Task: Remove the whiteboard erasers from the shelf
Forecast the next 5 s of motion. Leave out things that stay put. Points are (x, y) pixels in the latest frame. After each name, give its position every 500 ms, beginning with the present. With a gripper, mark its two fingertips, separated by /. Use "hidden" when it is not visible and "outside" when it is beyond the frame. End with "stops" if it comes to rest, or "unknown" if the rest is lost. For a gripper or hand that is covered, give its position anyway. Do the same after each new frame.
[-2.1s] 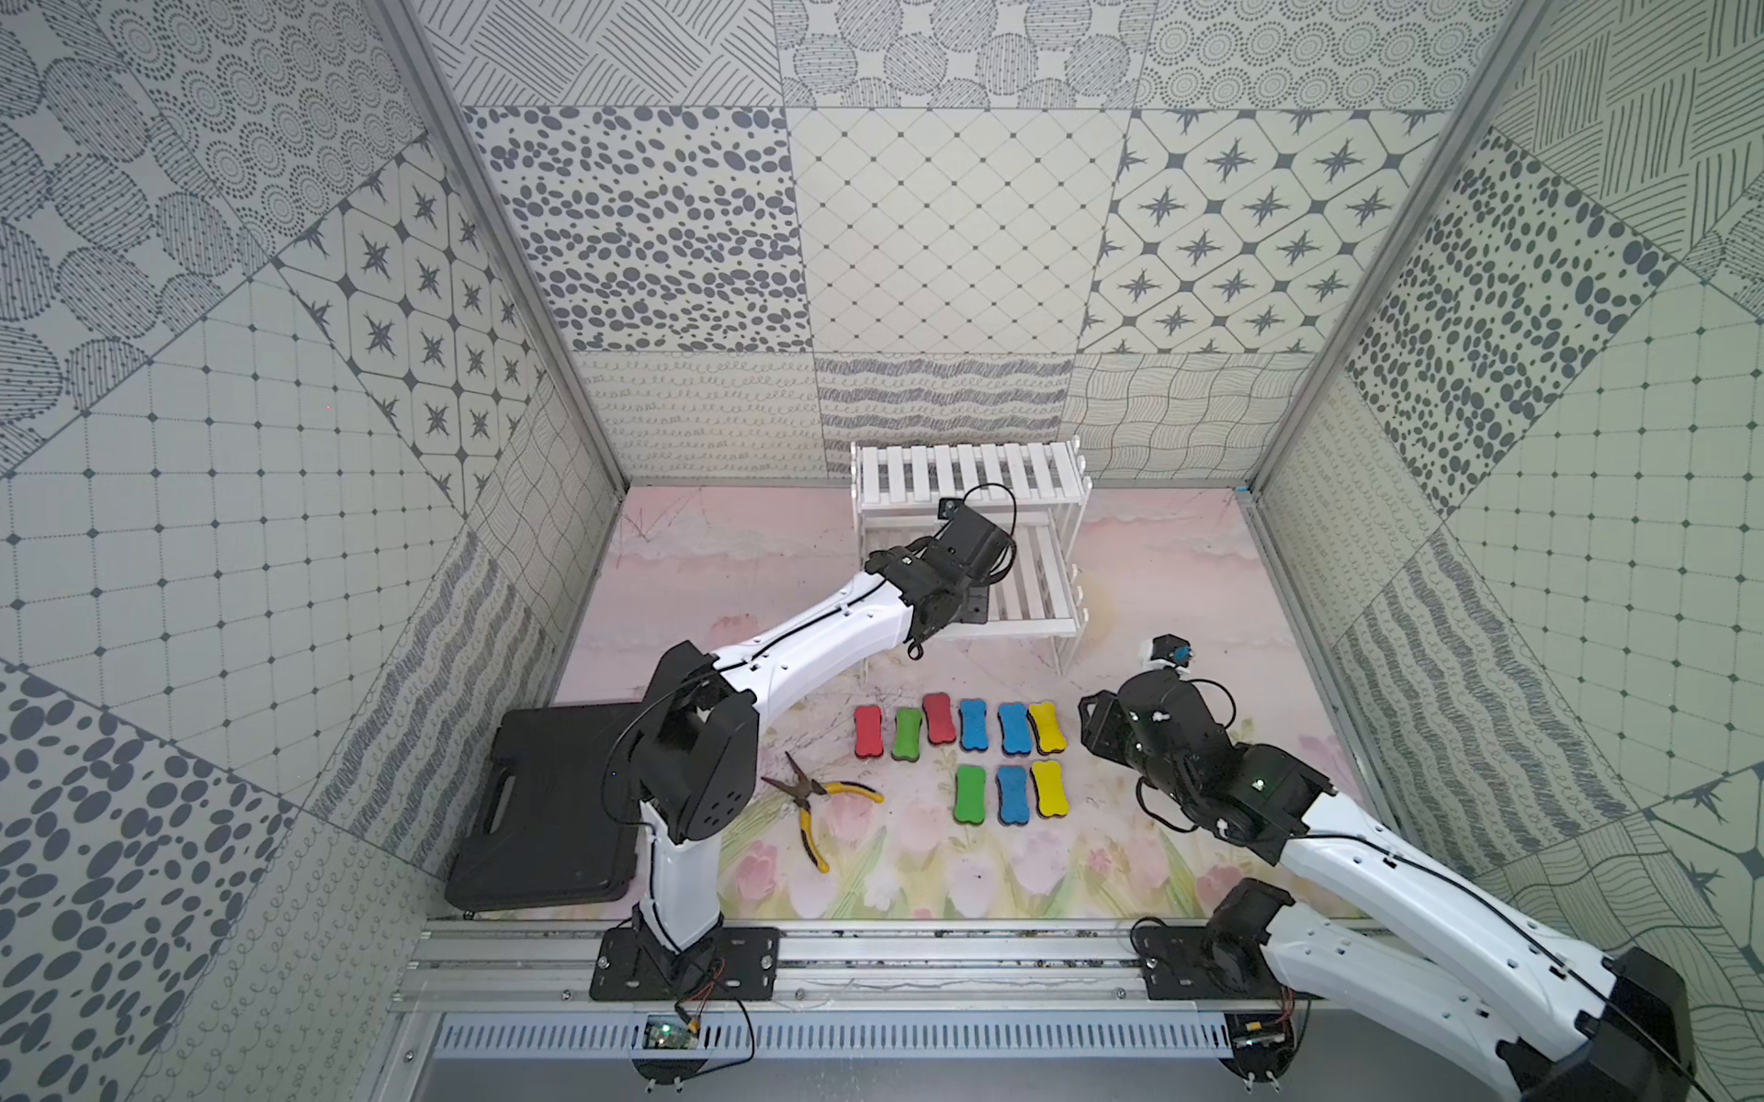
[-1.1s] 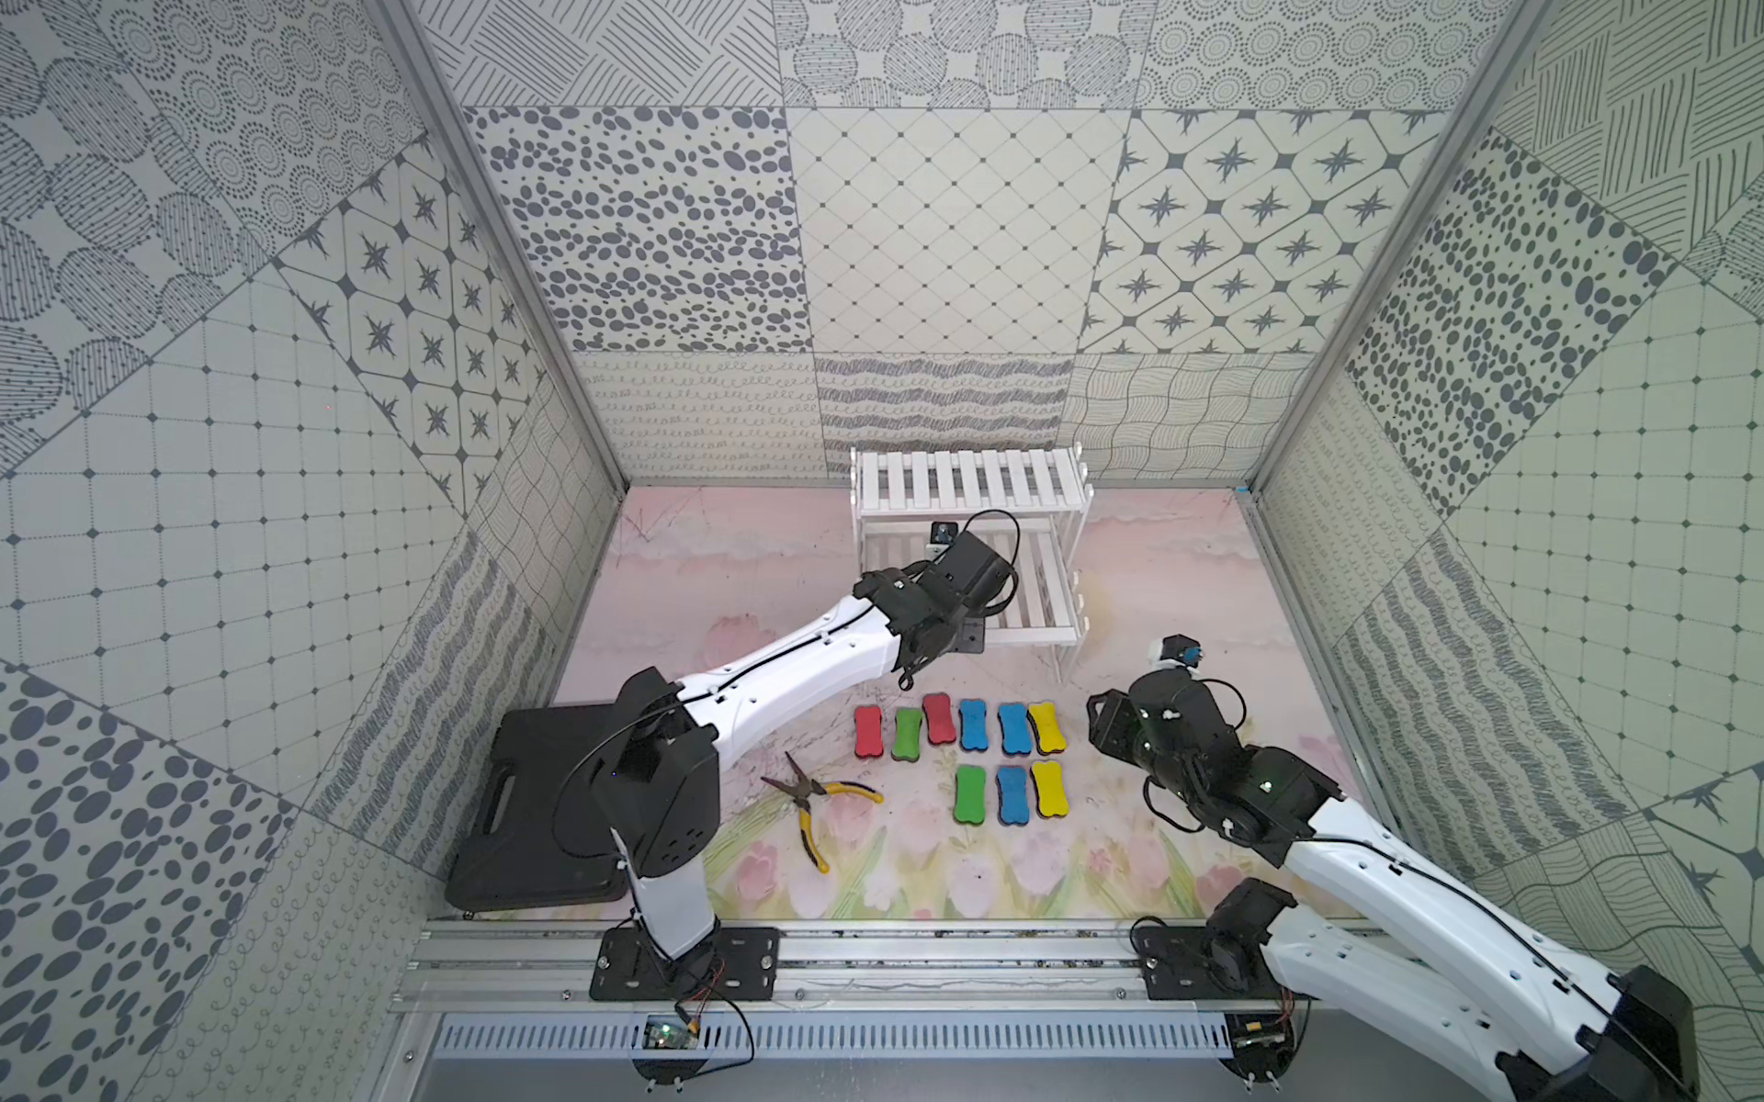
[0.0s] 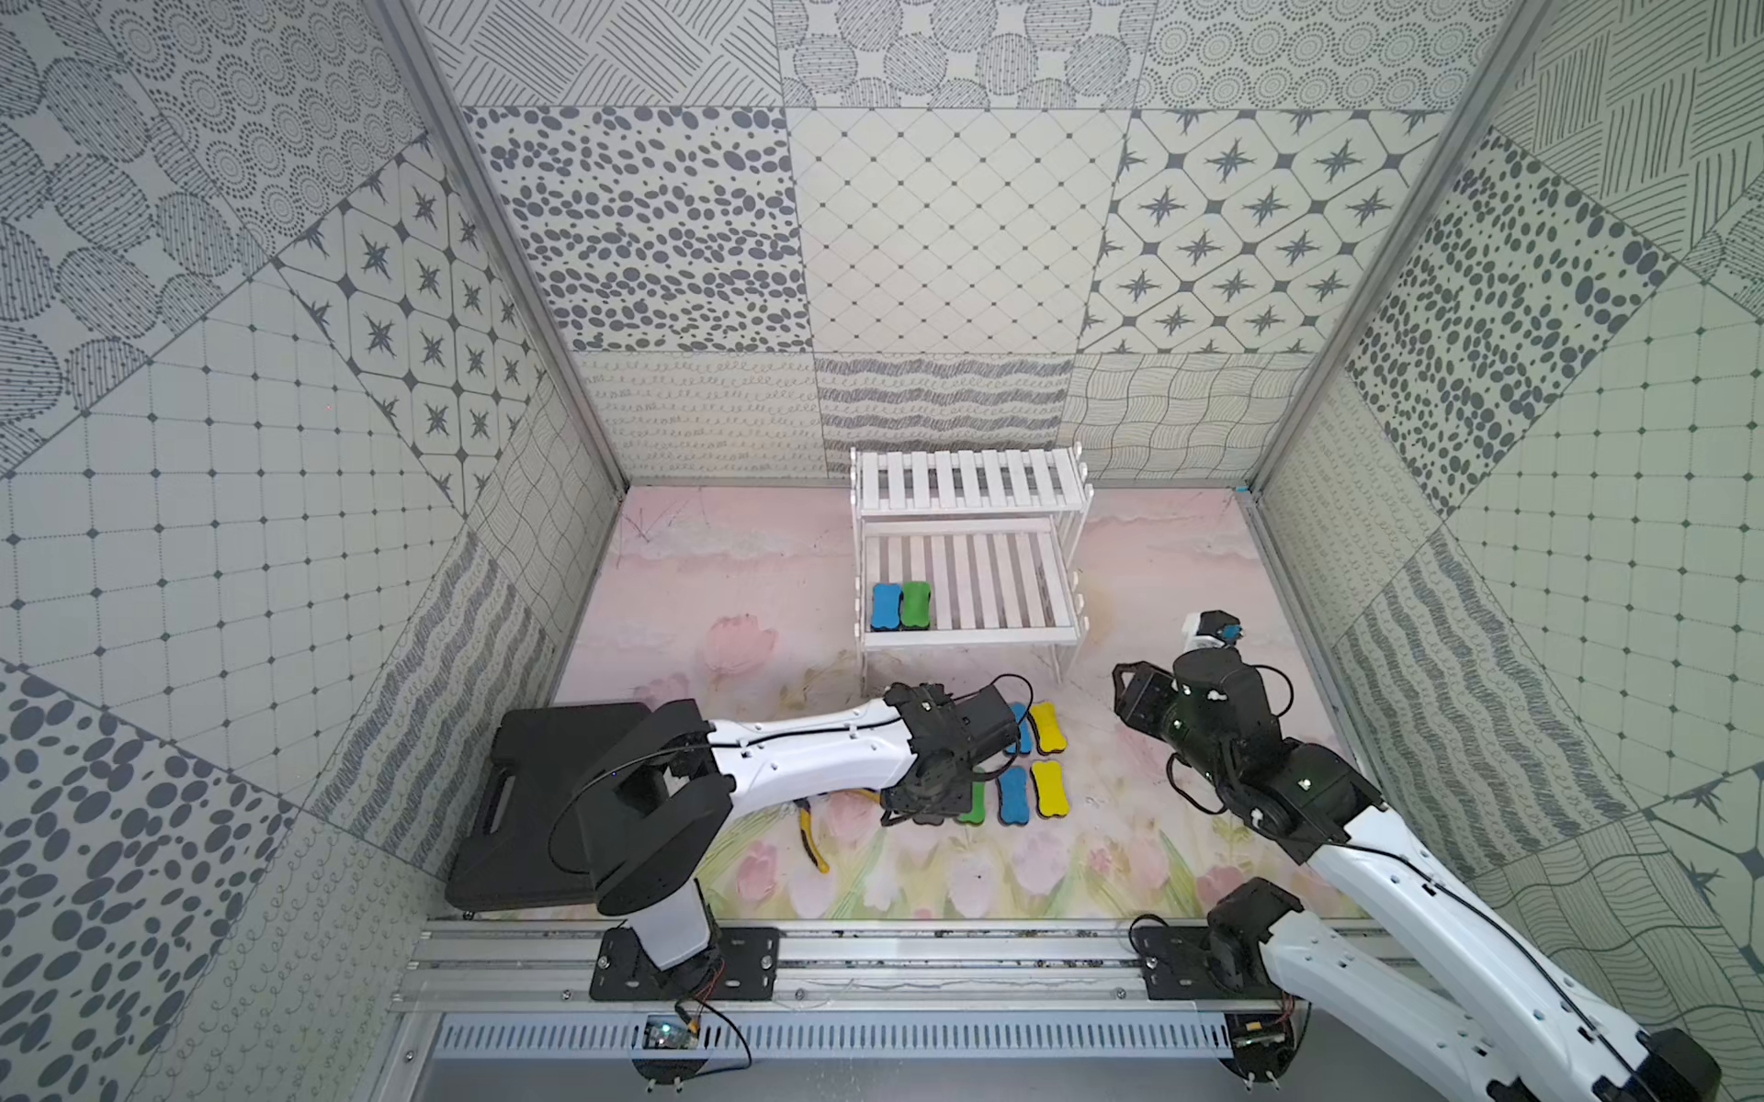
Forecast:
robot's left gripper: (930, 789)/(953, 791) (937, 785)/(959, 787) (934, 783)/(968, 787) (926, 773)/(963, 777) (905, 660)/(952, 659) (901, 598)/(947, 599) (914, 587)/(955, 591) (908, 592)/(949, 596) (909, 600)/(941, 603) (911, 599)/(935, 600) (874, 720)/(898, 720)

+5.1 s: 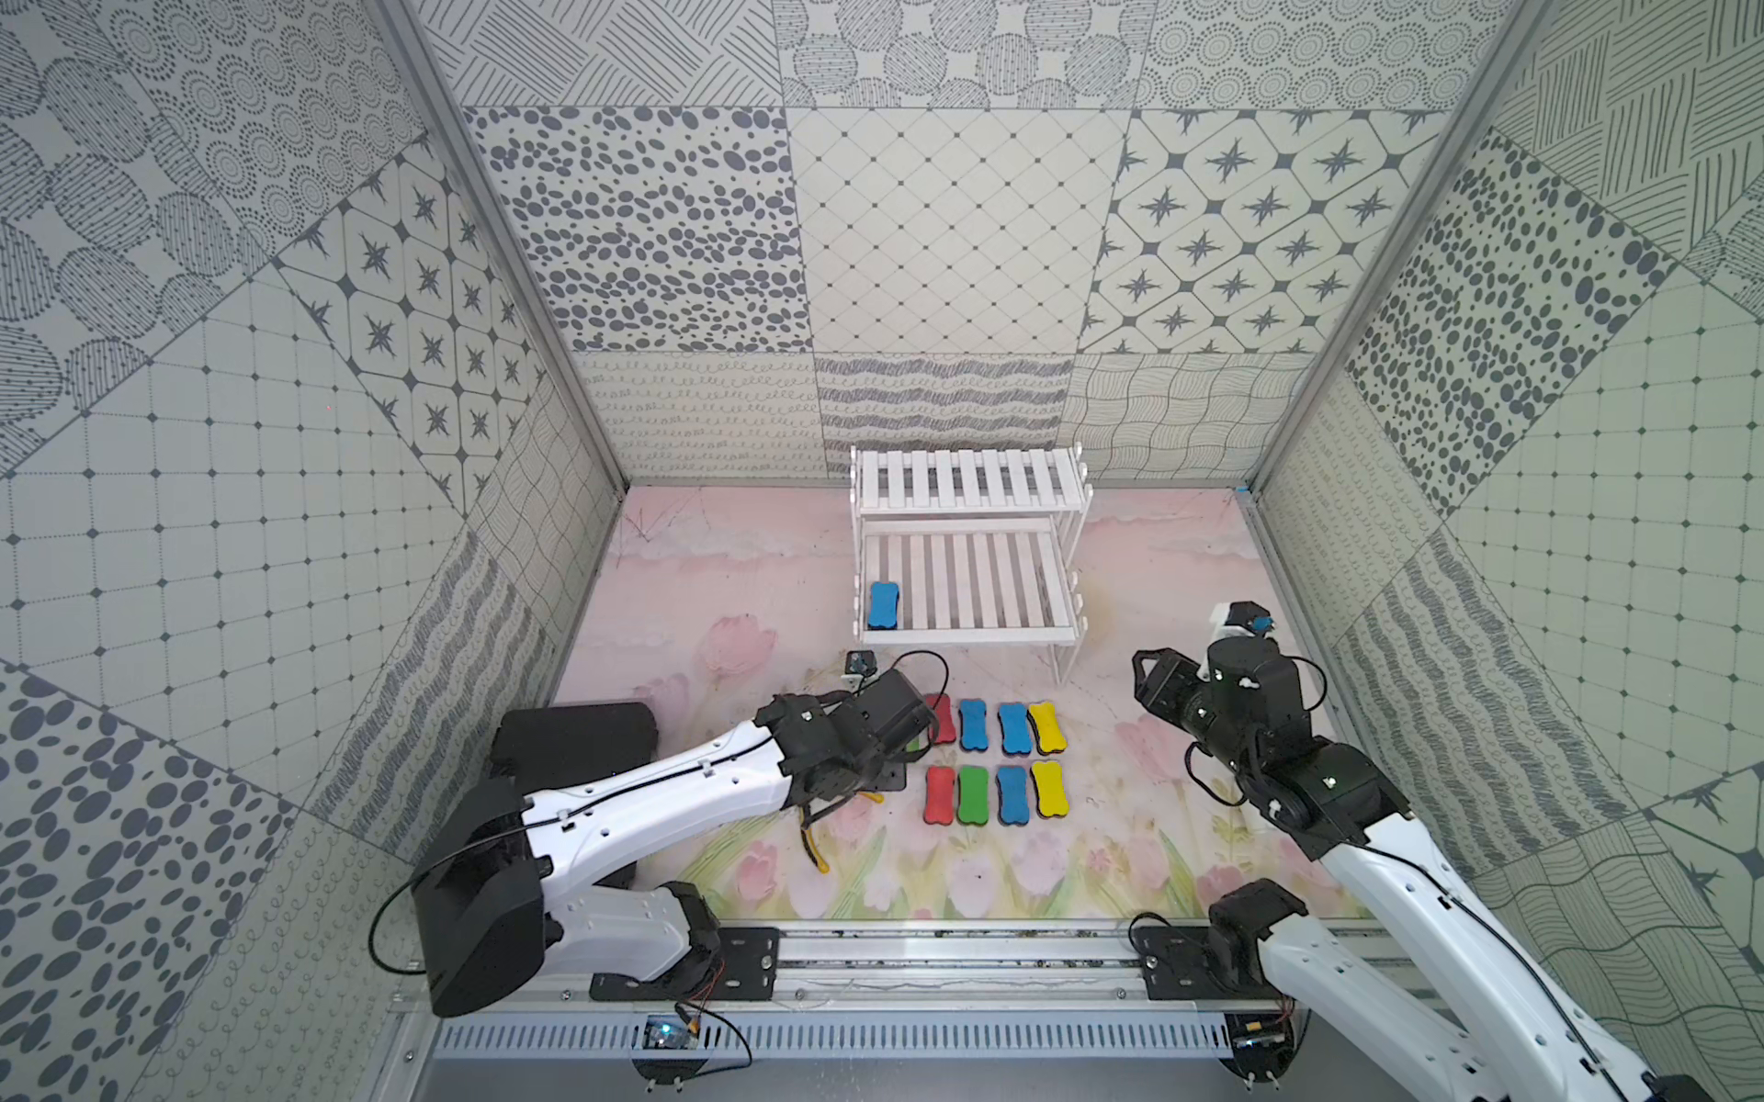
yellow-handled pliers: (816, 804) (816, 804) (816, 804) (816, 804) (816, 804) (816, 804) (816, 804) (796, 807) (777, 807) stops
robot's left gripper: (873, 747)/(896, 747) (897, 788)/(919, 788) (913, 783)/(937, 782) (908, 781)/(944, 780) (911, 782)/(929, 781) (897, 777)/(915, 776) (845, 786)/(861, 782) (791, 801)/(809, 792) (777, 763)/(803, 747) (865, 624)/(911, 614) (888, 579)/(932, 576)

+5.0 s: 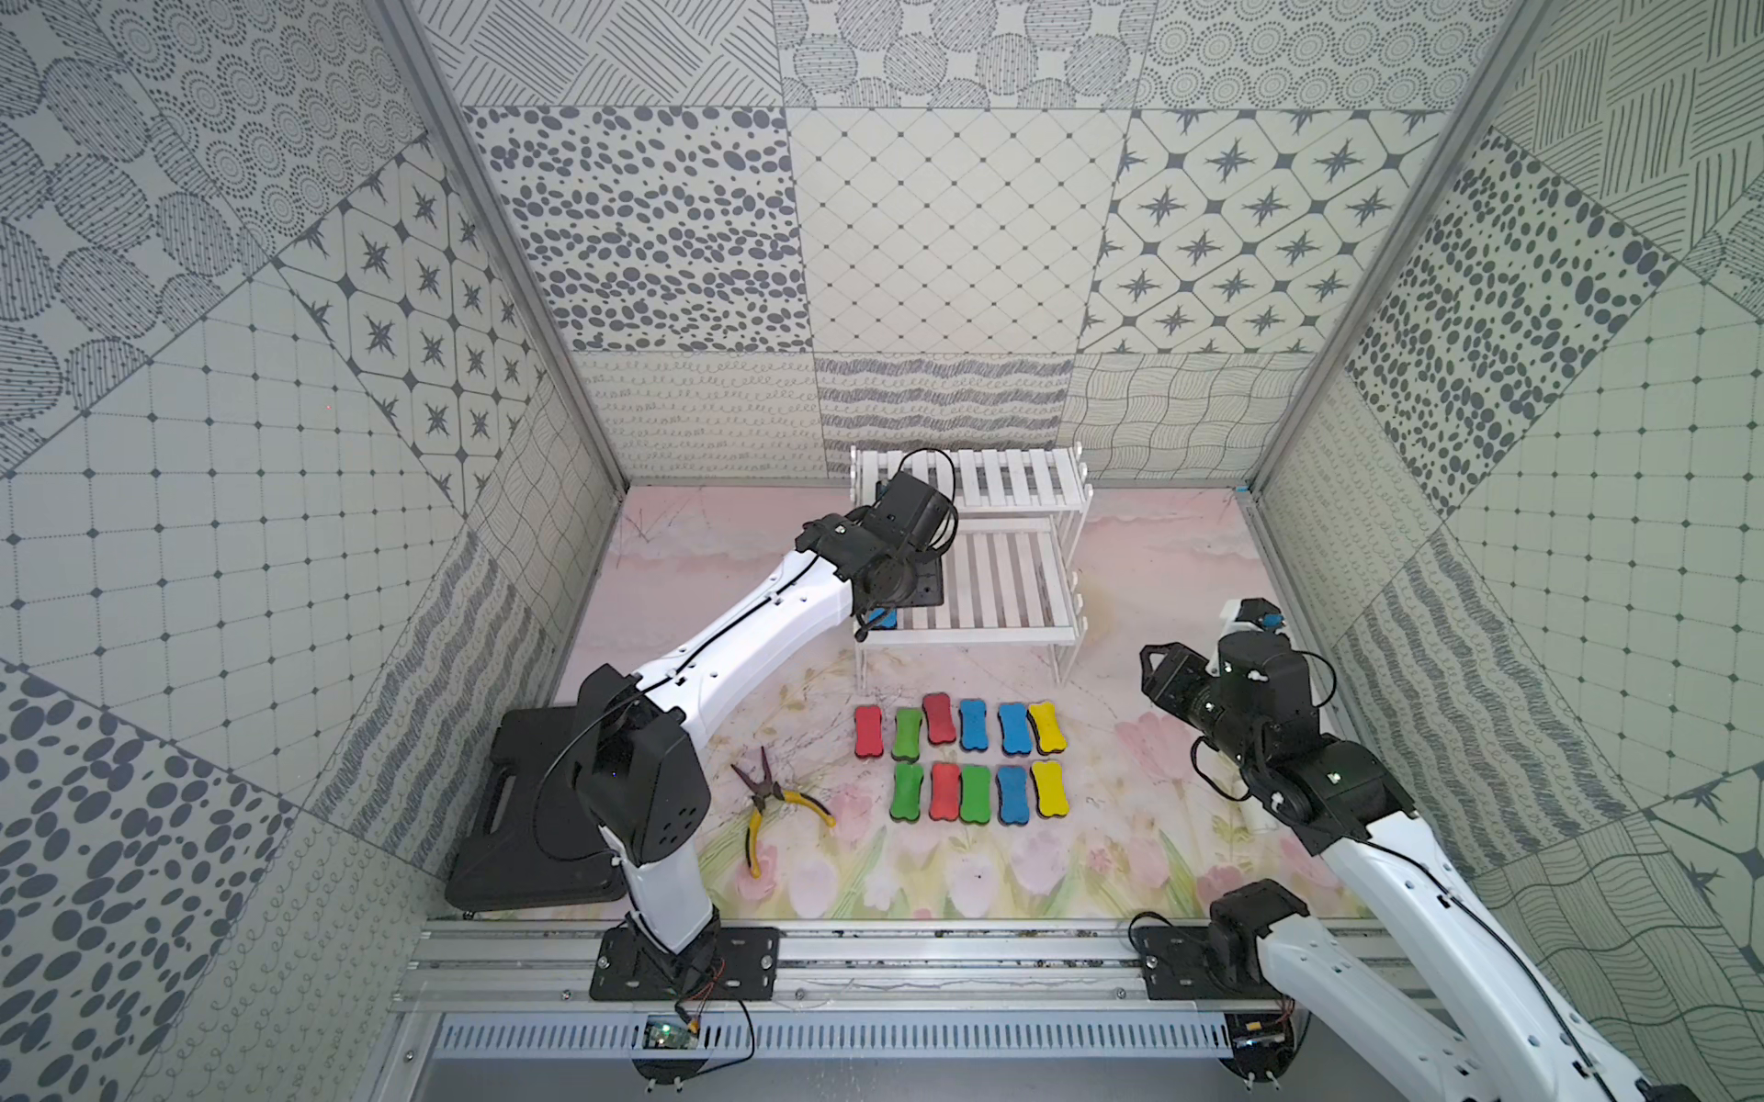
robot's left gripper: (888, 579)/(932, 576) (883, 574)/(926, 571) (881, 586)/(924, 585) (876, 604)/(915, 605) (881, 603)/(915, 604) (875, 588)/(912, 588) (880, 601)/(907, 601) (882, 603)/(907, 604) (845, 734)/(870, 736) (858, 806)/(881, 806) (869, 792)/(894, 792)

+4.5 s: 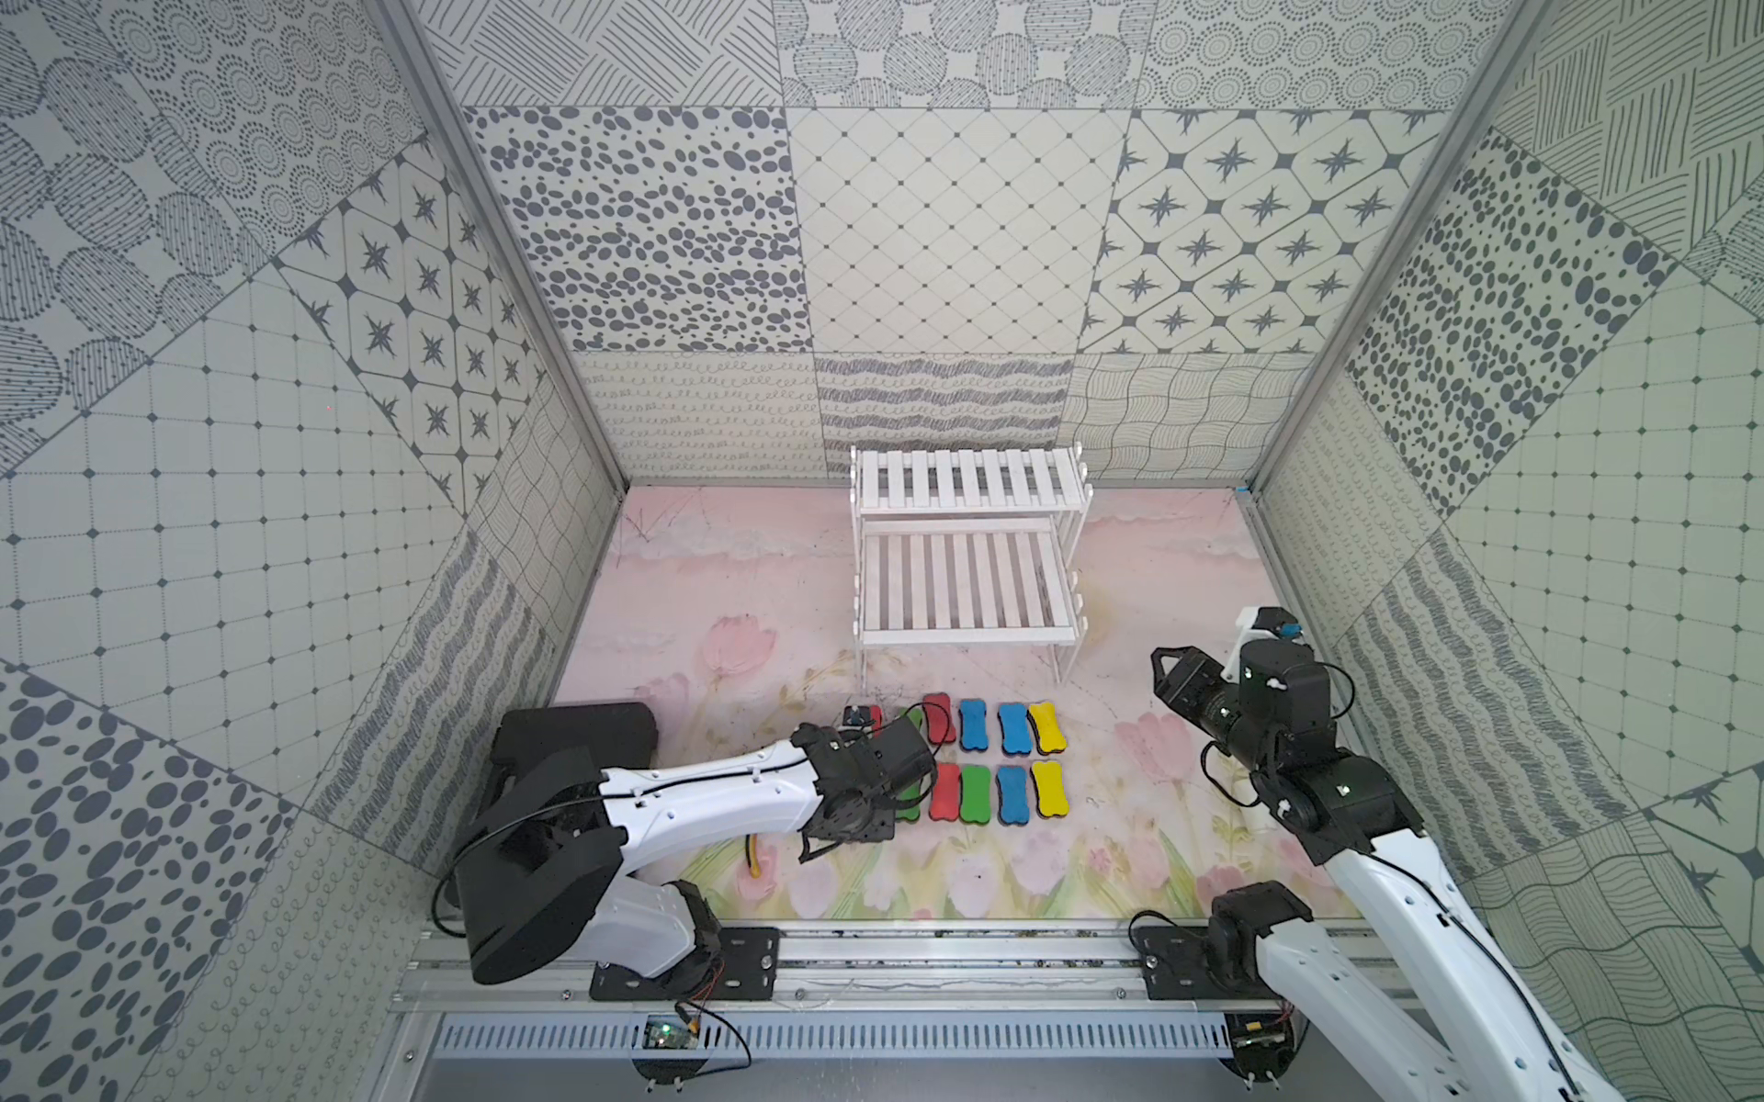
robot's left gripper: (858, 806)/(881, 806) (869, 792)/(894, 792) (862, 789)/(903, 787) (816, 746)/(887, 733) (741, 647)/(812, 628) (696, 662)/(762, 652) (711, 649)/(775, 645) stops
robot's right gripper: (1156, 652)/(1183, 672) (1156, 653)/(1184, 673) (1157, 653)/(1185, 673) (1153, 650)/(1189, 676) (1146, 645)/(1197, 682) (1156, 640)/(1212, 679) (1160, 640)/(1220, 677) (1142, 615)/(1199, 650) (1147, 614)/(1209, 647) (1144, 603)/(1212, 625) (1123, 623)/(1190, 626)

